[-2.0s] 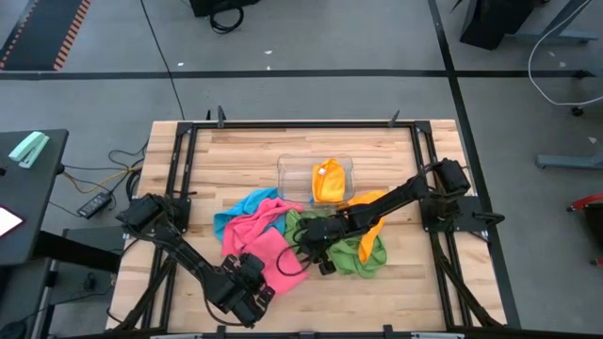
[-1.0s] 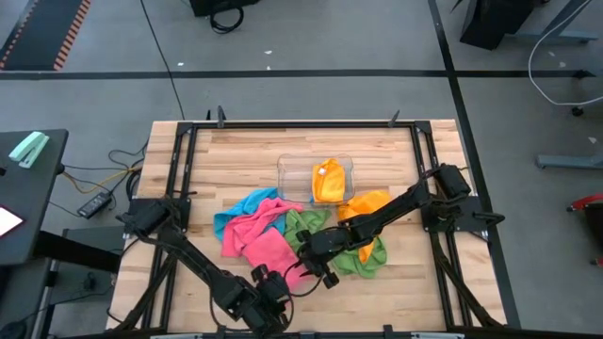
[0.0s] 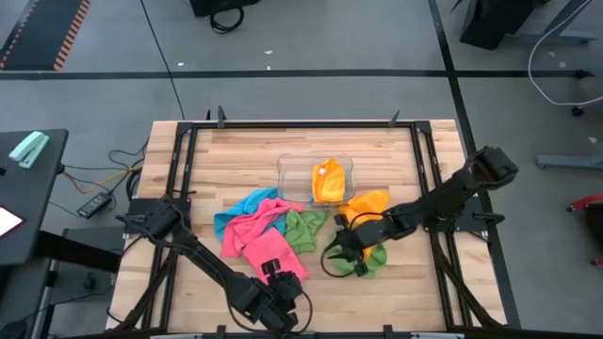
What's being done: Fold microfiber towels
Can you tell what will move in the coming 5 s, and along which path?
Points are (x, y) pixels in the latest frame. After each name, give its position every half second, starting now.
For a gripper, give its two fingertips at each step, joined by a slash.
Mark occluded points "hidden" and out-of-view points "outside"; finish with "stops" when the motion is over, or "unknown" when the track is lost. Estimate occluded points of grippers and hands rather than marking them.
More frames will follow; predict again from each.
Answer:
folded pink microfiber towel: (275, 263) (275, 263) (275, 263) (276, 264) (281, 267) (285, 271) (305, 275) (311, 277) (322, 278) (330, 279) (332, 280)
robot's left gripper: (293, 281)/(297, 292) (292, 281)/(297, 292) (290, 273)/(297, 290) (287, 276)/(291, 289) (287, 280)/(288, 284) (296, 289)/(296, 290) (322, 292)/(322, 293) (325, 297)/(326, 298) (341, 292)/(341, 293) (344, 286)/(344, 287) (338, 282)/(339, 283)
robot's right gripper: (327, 257)/(324, 249) (329, 257)/(326, 250) (328, 257)/(326, 249) (328, 257)/(326, 249) (329, 259)/(326, 251) (332, 261)/(329, 254) (355, 267)/(351, 259) (353, 269)/(349, 262) (354, 270)/(351, 263) (359, 264)/(356, 257) (358, 264)/(355, 256)

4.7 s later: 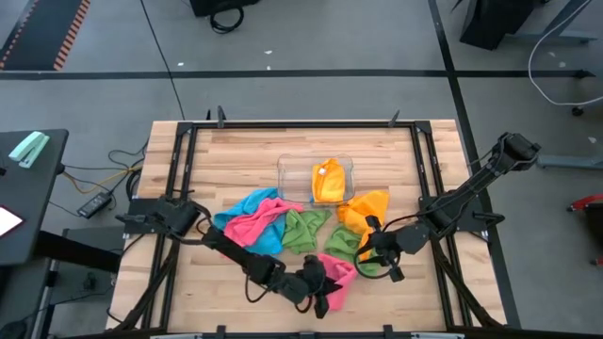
robot's left gripper: (341, 284)/(341, 285) (336, 283)/(337, 285) (330, 281)/(331, 284) (328, 278)/(331, 284) (321, 283)/(324, 292) (317, 297)/(318, 302) (319, 299)/(319, 303) (315, 297)/(314, 308) (309, 290)/(299, 298) (312, 290)/(300, 291) (318, 294)/(306, 293)
robot's right gripper: (359, 264)/(356, 256) (358, 264)/(355, 256) (358, 264)/(355, 256) (360, 267)/(357, 259) (345, 278)/(342, 270) (330, 283)/(326, 276) (318, 264)/(316, 258) (329, 268)/(326, 260) (337, 265)/(336, 257) (334, 256)/(335, 248) (333, 251)/(334, 243)

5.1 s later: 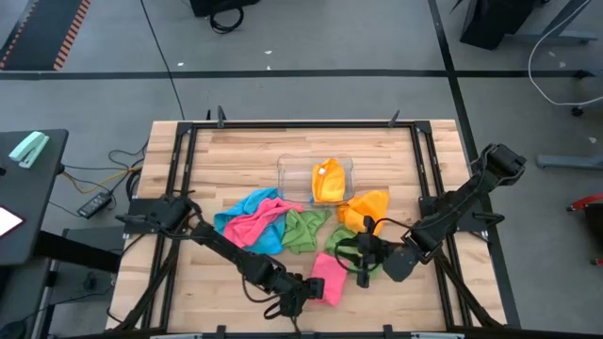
robot's left gripper: (320, 294)/(308, 293) (323, 297)/(316, 299) (323, 296)/(321, 298) (329, 298)/(329, 298) (332, 299)/(328, 303) (333, 301)/(328, 308) (333, 299)/(332, 299) (342, 296)/(341, 296) (340, 302)/(337, 303) (337, 292)/(327, 300) (330, 294)/(321, 300)
robot's right gripper: (335, 252)/(336, 244) (337, 252)/(338, 245) (336, 252)/(338, 244) (336, 255)/(338, 247) (342, 278)/(343, 270) (347, 289)/(348, 282) (356, 289)/(357, 282) stops

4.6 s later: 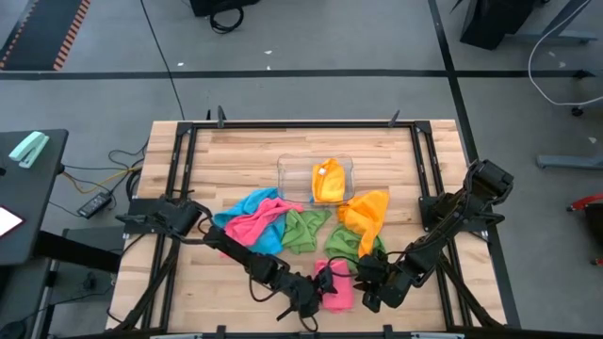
robot's left gripper: (336, 293)/(327, 299) (330, 292)/(321, 298) (327, 288)/(316, 292) (332, 280)/(321, 284) (333, 281)/(326, 282) (336, 276)/(332, 277) (337, 274)/(335, 274) (334, 270)/(331, 272) (334, 266)/(326, 271) (331, 253)/(325, 257) (326, 255)/(322, 259)

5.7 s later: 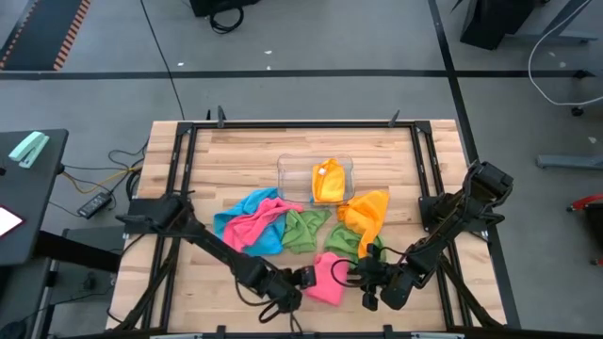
robot's left gripper: (311, 278)/(302, 280) (320, 288)/(310, 292) (322, 288)/(319, 290) (328, 286)/(328, 287) (324, 293)/(323, 295) (324, 296)/(317, 304) (333, 283)/(329, 291) (326, 290)/(323, 294) stops
robot's right gripper: (346, 281)/(347, 274) (345, 282)/(346, 275) (345, 282)/(346, 275) (347, 289)/(348, 281) (349, 289)/(350, 281) (344, 287)/(345, 279) (336, 277)/(337, 270) (334, 272)/(335, 264) (325, 278)/(325, 271) (324, 263)/(325, 256) (331, 264)/(331, 256)

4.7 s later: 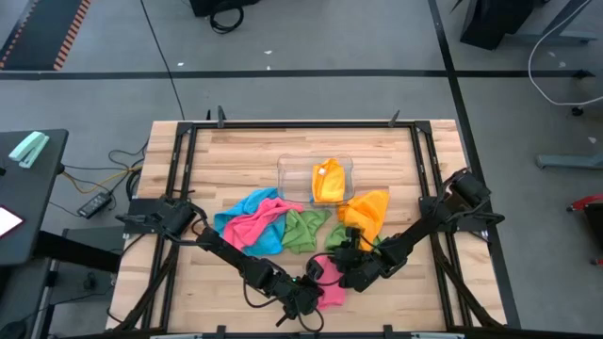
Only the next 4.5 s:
robot's left gripper: (323, 292)/(321, 294) (326, 291)/(324, 294) (323, 283)/(322, 286) (316, 293)/(315, 296) (318, 287)/(318, 292) (318, 286)/(317, 292) (312, 278)/(312, 285) (303, 270)/(304, 279) (314, 274)/(315, 282) (311, 270)/(312, 277)
robot's right gripper: (328, 255)/(329, 249) (341, 282)/(340, 275) (353, 289)/(347, 275) (351, 289)/(342, 277) (350, 289)/(341, 277) (352, 286)/(343, 273) (355, 286)/(347, 273) (354, 285)/(345, 272) (347, 280)/(338, 272) (337, 285)/(326, 278)

